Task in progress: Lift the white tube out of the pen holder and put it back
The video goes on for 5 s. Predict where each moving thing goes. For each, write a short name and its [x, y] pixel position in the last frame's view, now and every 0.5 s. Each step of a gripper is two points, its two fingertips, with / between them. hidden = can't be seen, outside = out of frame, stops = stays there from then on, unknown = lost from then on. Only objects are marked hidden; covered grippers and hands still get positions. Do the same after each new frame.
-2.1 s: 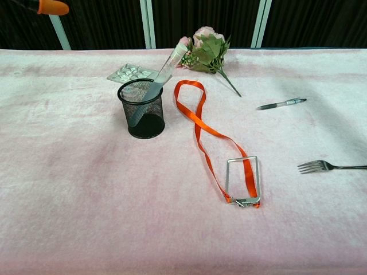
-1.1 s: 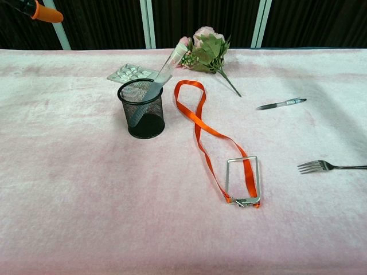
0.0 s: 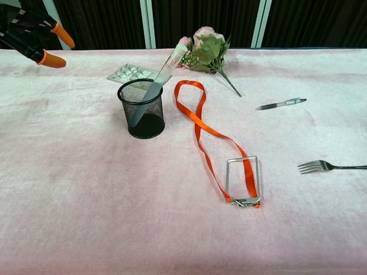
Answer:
white capped test tube: [157, 85] [157, 85] [157, 85] [157, 85] [157, 85] [157, 85] [158, 85] [158, 85] [156, 79] [152, 57] [142, 26]
orange-tipped robot gripper: [65, 64]/[73, 46] [102, 75]/[106, 60] [135, 85]/[136, 72] [148, 88]/[148, 76] [151, 92]/[152, 80] [154, 93]/[154, 82] [157, 94]/[156, 83] [157, 95]/[155, 85] [156, 89]/[155, 78] [152, 67]/[153, 51] [144, 33]/[146, 14]

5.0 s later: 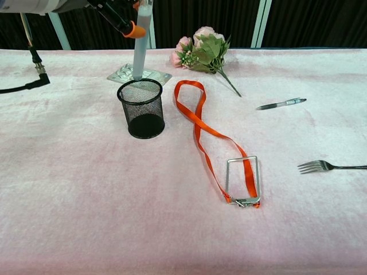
white capped test tube: [142, 26] [98, 6] [103, 18] [145, 4] [114, 5] [85, 5] [118, 5] [160, 5] [136, 7] [123, 14] [124, 24]
orange-tipped robot gripper: [144, 33]/[146, 14] [100, 1]/[104, 0] [102, 12]/[107, 2] outside outside outside [87, 0]/[92, 0] outside outside outside [125, 29]/[129, 18]

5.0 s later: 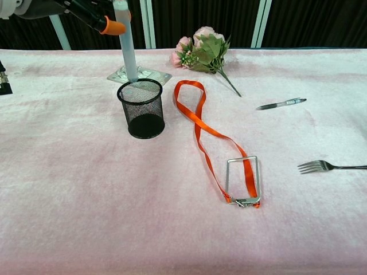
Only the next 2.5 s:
white capped test tube: [124, 24] [138, 50] [144, 66] [146, 82] [160, 88] [155, 87]
orange-tipped robot gripper: [125, 29]/[129, 18] [139, 58]/[140, 41] [144, 78]/[145, 62] [142, 92]/[145, 78] [142, 94]/[147, 86] [139, 92]/[146, 82]

